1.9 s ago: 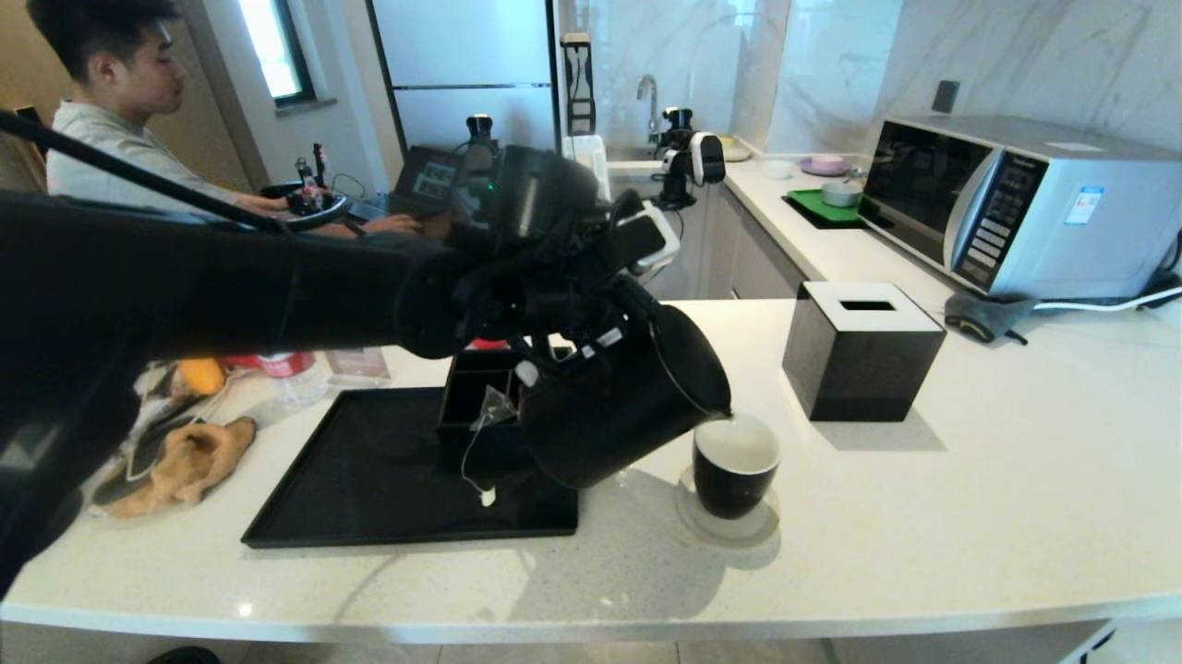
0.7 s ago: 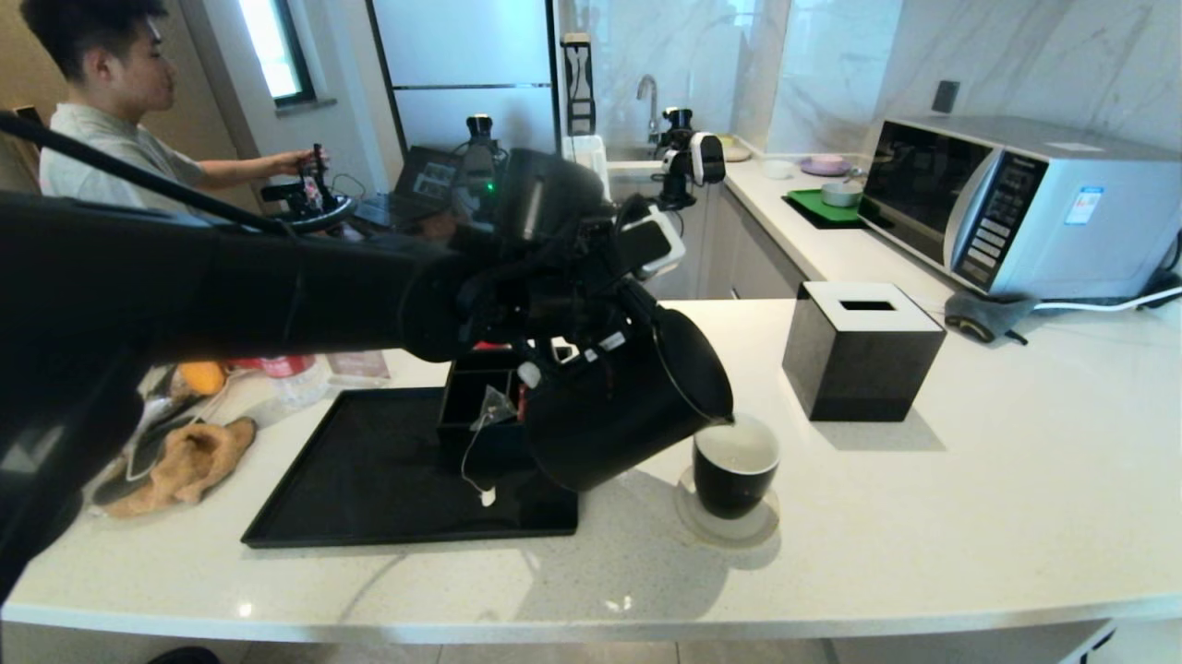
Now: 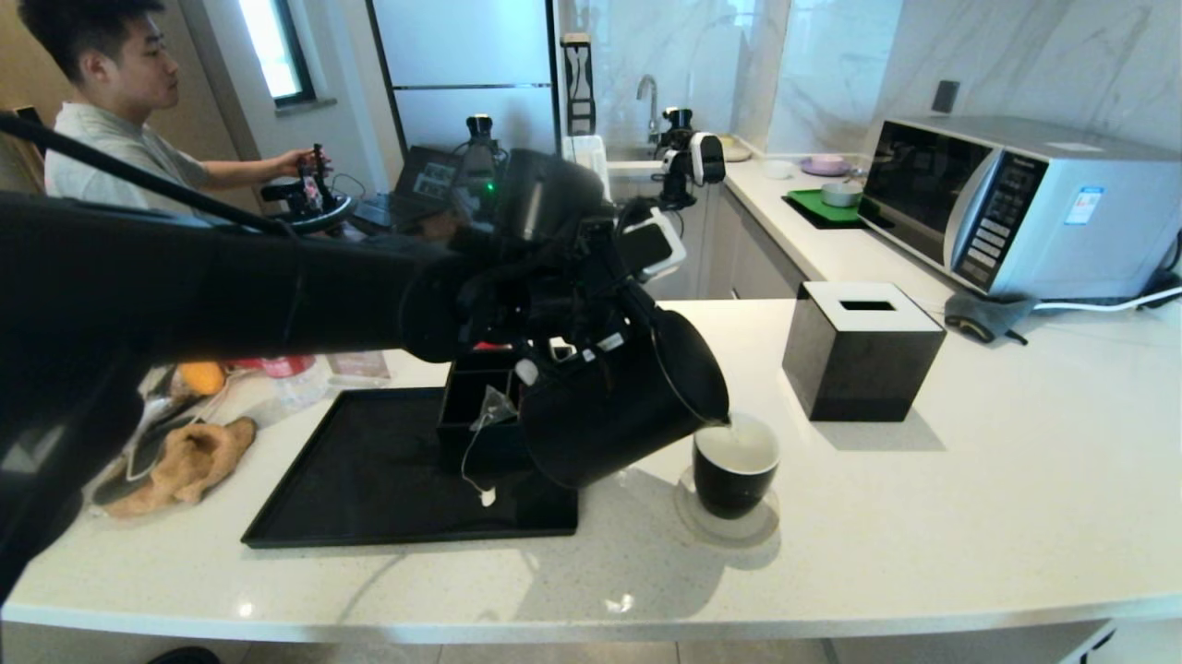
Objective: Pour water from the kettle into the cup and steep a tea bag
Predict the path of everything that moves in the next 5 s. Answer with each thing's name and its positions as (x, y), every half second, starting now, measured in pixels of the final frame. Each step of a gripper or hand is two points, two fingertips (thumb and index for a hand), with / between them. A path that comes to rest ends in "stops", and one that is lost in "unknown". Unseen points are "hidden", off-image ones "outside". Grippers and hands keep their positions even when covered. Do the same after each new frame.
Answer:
black electric kettle: (617, 395) (618, 395) (623, 392) (633, 384) (646, 368) (650, 347) (617, 327) (534, 310) (451, 293) (368, 287) (320, 313)
robot's left gripper: (609, 281)/(624, 306) (609, 281)/(624, 306) (614, 279)/(629, 305) (617, 271)/(634, 296) (621, 252)/(641, 275) (605, 229)/(630, 248) (557, 204)/(587, 215) (478, 178)/(511, 186) (364, 194)/(401, 199) (237, 203)/(279, 204) (162, 225)/(209, 223)

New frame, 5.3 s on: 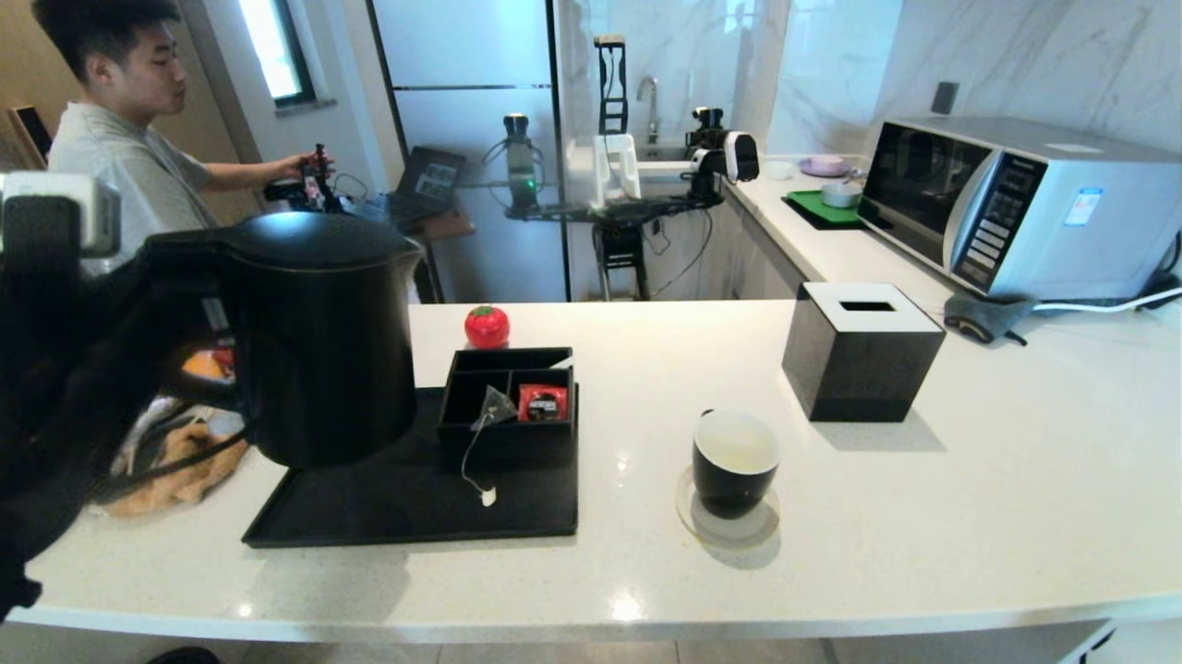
black electric kettle: (312, 338) (298, 385) (280, 416) (272, 420) (303, 419) (330, 410) (345, 401) (350, 400) stops
hand on the left: (308, 170)/(329, 159) (307, 170)/(327, 159) (295, 184)/(311, 177) (284, 193)/(300, 187) (273, 201)/(288, 196) (271, 206)/(285, 202) (272, 208)/(286, 205) outside outside outside (218, 124)/(227, 108)
hand on the right: outside (319, 236)/(332, 242) (317, 245)/(331, 253) (313, 249)/(328, 258) (333, 249)/(349, 258) (349, 250)/(366, 258) (356, 251)/(373, 258) outside outside outside (389, 279)/(407, 292)
robot's left gripper: (160, 257)/(207, 255) (145, 314)/(192, 310) (126, 359)/(172, 351) (110, 373)/(156, 364) (172, 367)/(211, 359) (215, 363)/(249, 356) (236, 360)/(267, 354) (247, 380)/(276, 374) (248, 389)/(277, 383) (227, 406)/(292, 393) (206, 417)/(296, 399)

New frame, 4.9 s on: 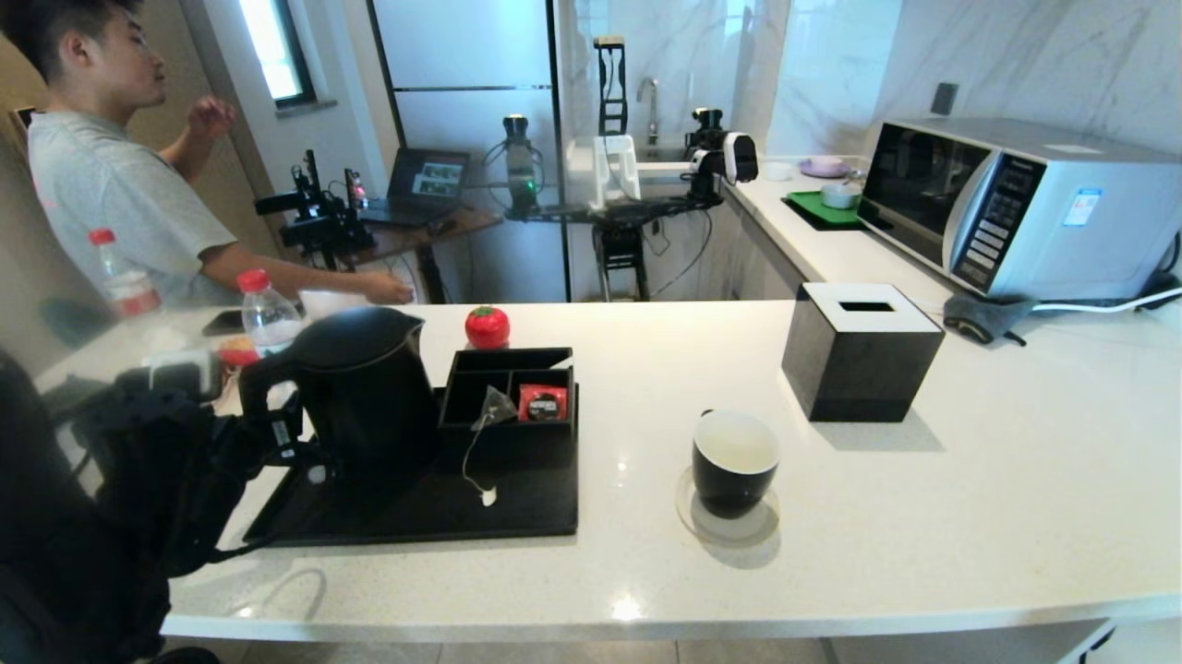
hand on the left: (225, 127)/(236, 111) (200, 117)/(202, 101) (182, 109)/(178, 94) (188, 109)/(184, 93) (196, 105)/(192, 90) outside outside outside outside outside outside
hand on the right: (393, 278)/(412, 291) (375, 282)/(393, 294) (361, 285)/(378, 296) (358, 288)/(374, 299) (356, 288)/(371, 299) outside outside outside outside outside (361, 200)/(374, 207)
robot's left gripper: (212, 415)/(297, 397) (189, 436)/(292, 416) (173, 452)/(283, 434) (247, 414)/(251, 414) (337, 402)/(340, 402) (405, 360)/(407, 361) (448, 373)/(451, 374) (467, 403)/(469, 404) (461, 386)/(480, 395) (448, 382)/(504, 406) (449, 378)/(515, 409)

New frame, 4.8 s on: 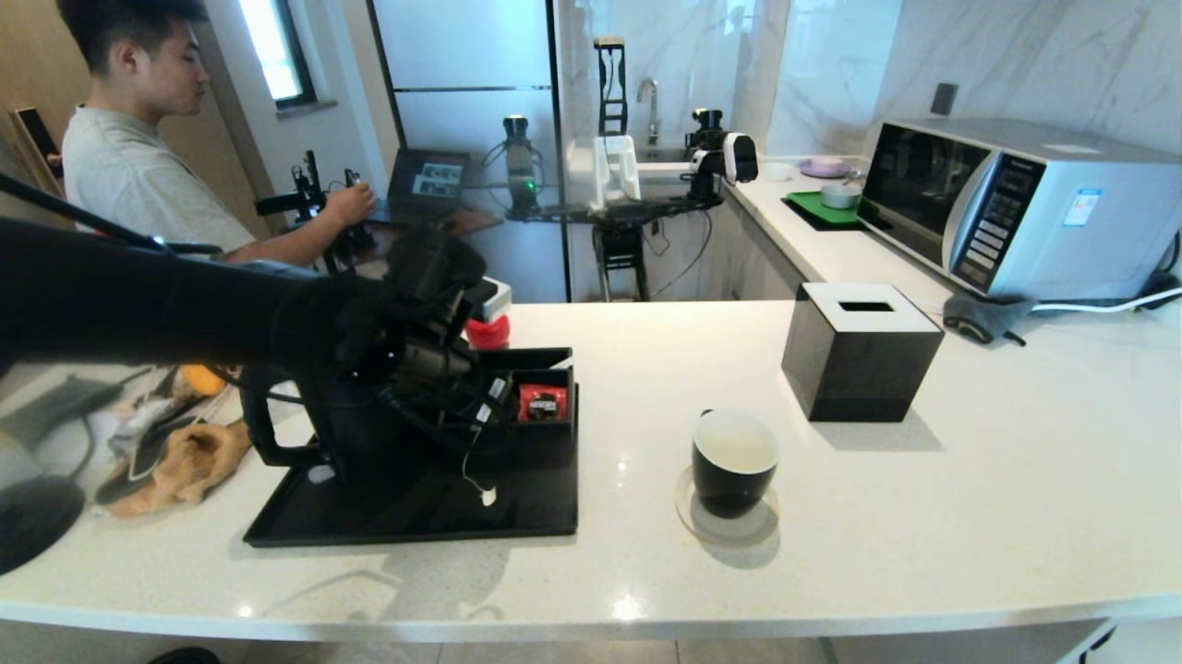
pyramid tea bag: (495, 408) (495, 408) (495, 408) (495, 408) (495, 408) (497, 409) (499, 409) (498, 404) (498, 380) (500, 340) (504, 288)
hand on the left: outside (260, 159)/(268, 148) (294, 181)/(308, 168) (294, 179)/(308, 168) (294, 179)/(308, 168) (294, 179)/(308, 168) (294, 179)/(308, 168) (294, 179)/(308, 168) (293, 182)/(308, 171) (292, 186)/(307, 175) outside
hand on the right: (360, 186)/(373, 194) (362, 221)/(376, 227) (356, 234)/(371, 240) (356, 234)/(371, 240) (356, 234)/(371, 240) (356, 234)/(371, 240) (356, 234)/(371, 240) (356, 234)/(371, 240) (356, 234)/(371, 240) outside outside
robot's left gripper: (448, 381)/(512, 409) (452, 379)/(520, 410) (452, 384)/(522, 415) (456, 382)/(526, 413) (457, 384)/(527, 415) (470, 391)/(515, 411) (492, 399)/(495, 401) (490, 392)/(493, 394) (488, 374)/(492, 376) (505, 325)/(509, 326) (500, 281)/(504, 281)

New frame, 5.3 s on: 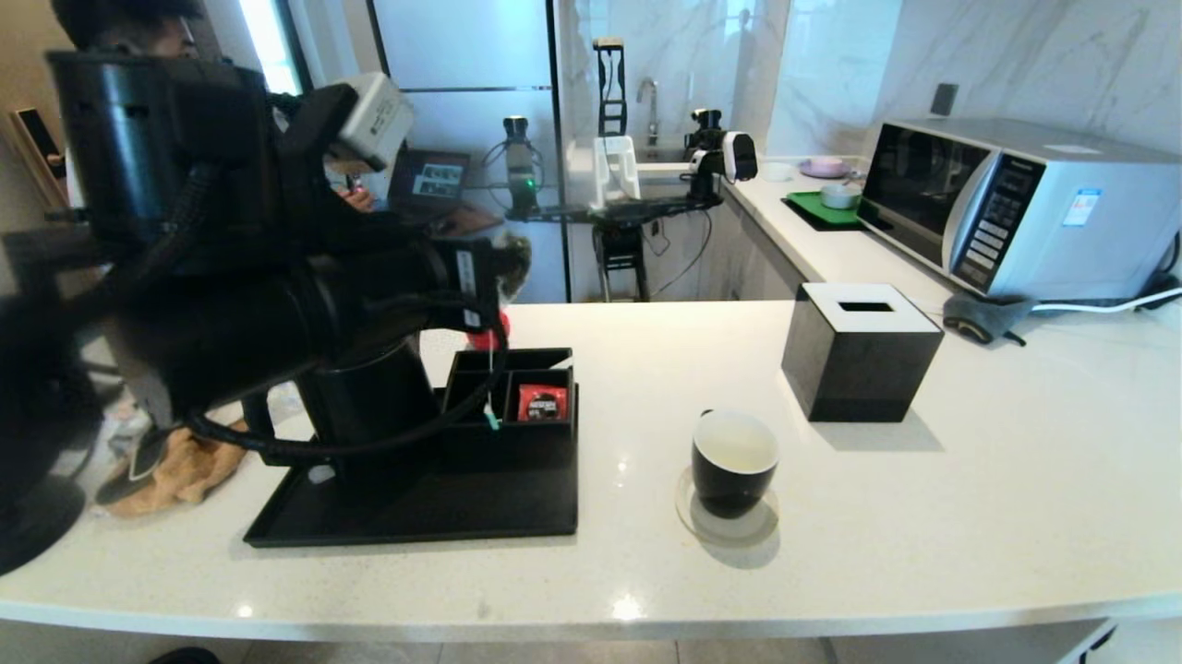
pyramid tea bag: (506, 260) (518, 247) (531, 239) (548, 241) (554, 228) (556, 209) (562, 199) (566, 206) (567, 208) (565, 194) (562, 183)
robot's left gripper: (507, 256)/(512, 257) (516, 236)/(521, 236) (536, 236)/(541, 236) (546, 235)/(551, 235) (551, 218)/(556, 218) (551, 204)/(556, 204) (556, 187)/(561, 187) (561, 197)/(566, 196) (563, 199)/(568, 199) (561, 182)/(566, 182) (558, 175)/(563, 175)
robot's right gripper: outside outside outside outside outside (976, 368)/(977, 366) (752, 336)/(753, 335) (653, 354)/(683, 307) (587, 398)/(631, 324) (533, 416)/(586, 328) (500, 410)/(558, 322)

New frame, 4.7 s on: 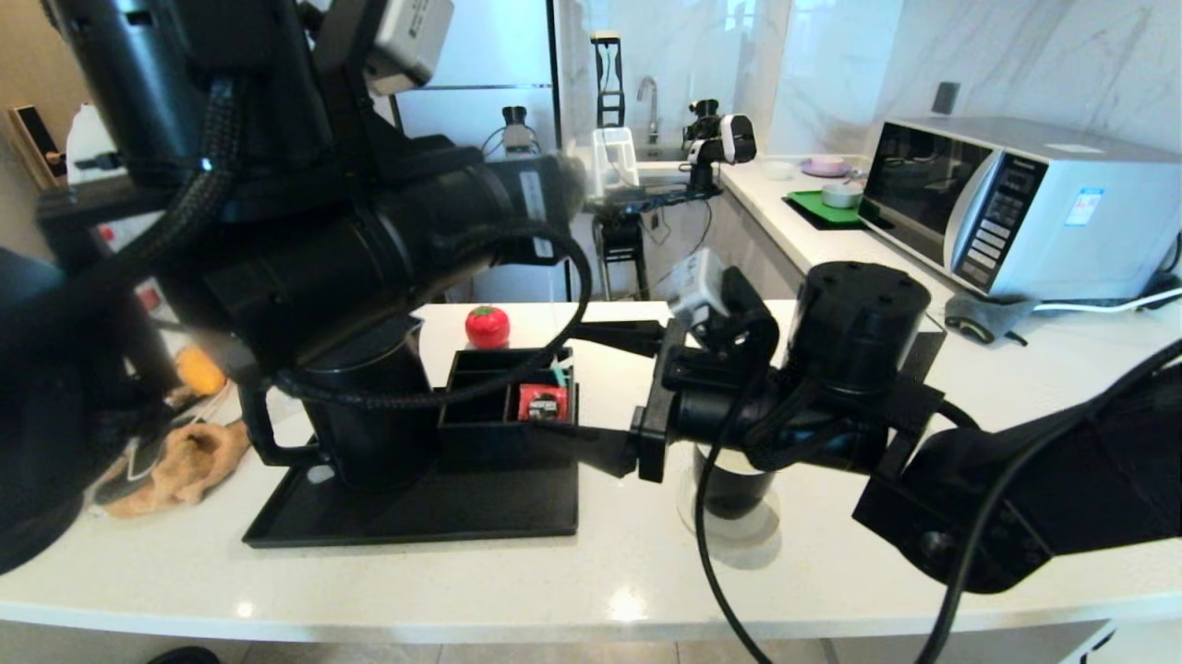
pyramid tea bag: (563, 186) (562, 181) (562, 181) (564, 184) (565, 186) (565, 190) (575, 237) (580, 307) (560, 367) (573, 381) (586, 395)
hand on the left: outside outside outside outside outside outside outside (294, 163)/(309, 153) (242, 107)/(251, 94) (266, 131)/(278, 119) (290, 155)/(305, 143)
robot's left gripper: (560, 180)/(565, 179) (557, 174)/(562, 173) (557, 174)/(562, 174) (559, 178)/(564, 177) (559, 179)/(564, 178) (559, 181)/(565, 181) (569, 229)/(575, 229) (577, 299)/(583, 300) (548, 361)/(553, 363) (551, 366)/(557, 367) (538, 342)/(595, 355)
robot's right gripper: (516, 415)/(571, 325) (493, 408)/(551, 320) (481, 415)/(539, 328) (496, 394)/(527, 347) (512, 370)/(514, 368) (512, 363)/(514, 361) (522, 327)/(524, 325) (549, 280)/(551, 278) (557, 265)/(558, 263) stops

